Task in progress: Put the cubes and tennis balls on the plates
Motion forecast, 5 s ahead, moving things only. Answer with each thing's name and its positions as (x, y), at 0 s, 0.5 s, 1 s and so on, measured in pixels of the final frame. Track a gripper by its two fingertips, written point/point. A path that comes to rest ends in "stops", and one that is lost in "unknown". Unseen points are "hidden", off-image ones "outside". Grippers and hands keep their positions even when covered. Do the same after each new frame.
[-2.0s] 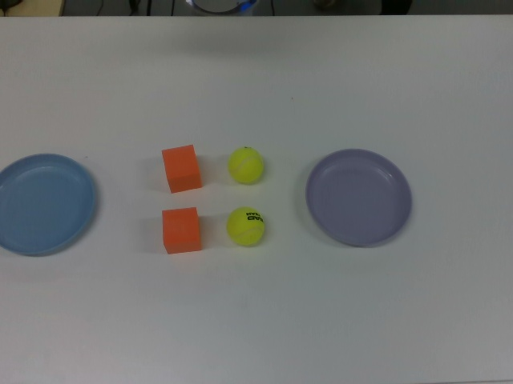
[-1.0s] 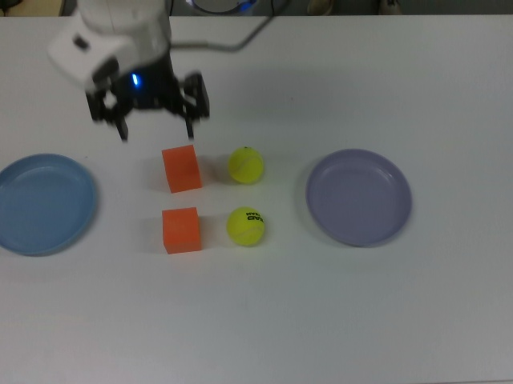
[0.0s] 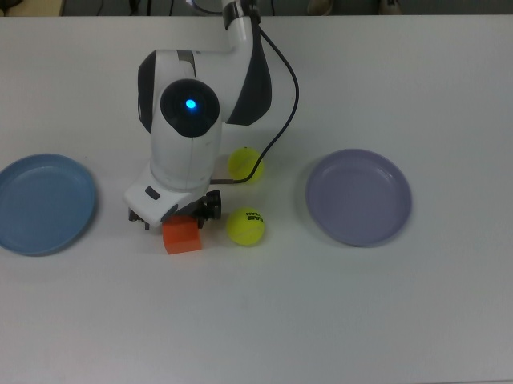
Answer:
orange cube: (181, 230) (176, 234) (85, 216) (40, 199) (45, 193) stops
orange cube: hidden hidden (182, 169) (182, 169) (182, 169) (182, 169) (180, 169) (141, 184) (62, 217) (32, 229) (30, 230)
gripper: (136, 223)/(185, 224) (143, 228)/(176, 229) (33, 197)/(69, 207) (13, 187)/(58, 200) (19, 165)/(75, 179) (124, 143)/(175, 146) (140, 165)/(185, 164) (139, 177)/(170, 177) (18, 212)/(55, 220) outside/(35, 226) (20, 219)/(77, 233)

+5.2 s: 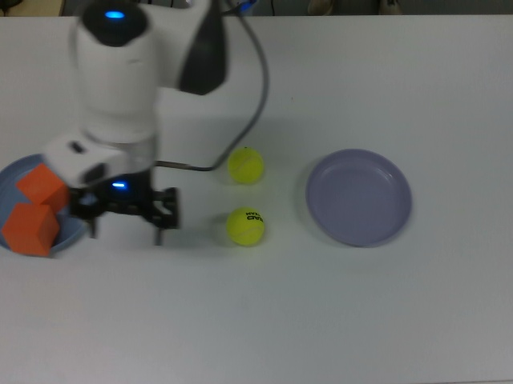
yellow tennis ball with black logo: (245, 226) (245, 226) (245, 226) (246, 228) (299, 208) (353, 185) (391, 178) stops
yellow tennis ball: (246, 166) hidden (246, 166) (246, 166) (246, 166) (246, 166) (246, 166) (245, 162) (238, 155) (265, 167) (315, 177)
gripper: (79, 231)/(137, 240) (206, 224)/(259, 225) (214, 226)/(261, 226) (215, 229)/(249, 229) (275, 203)/(310, 201) (304, 181)/(350, 179) (260, 161)/(303, 161) (224, 165)/(264, 164) (207, 164)/(235, 164) (220, 172)/(248, 172) (311, 198)/(341, 197)

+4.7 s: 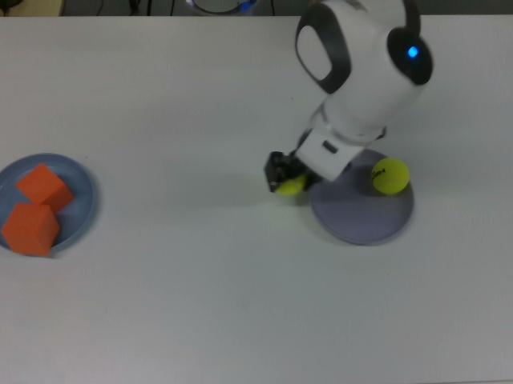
yellow tennis ball: (289, 177) (334, 178) (348, 170) (347, 164) stops
gripper: (259, 189)/(289, 188) (330, 193)/(360, 191) (327, 188)/(373, 187) (234, 113)/(292, 114) (101, 49)/(167, 62) outside/(101, 12) outside outside outside outside outside

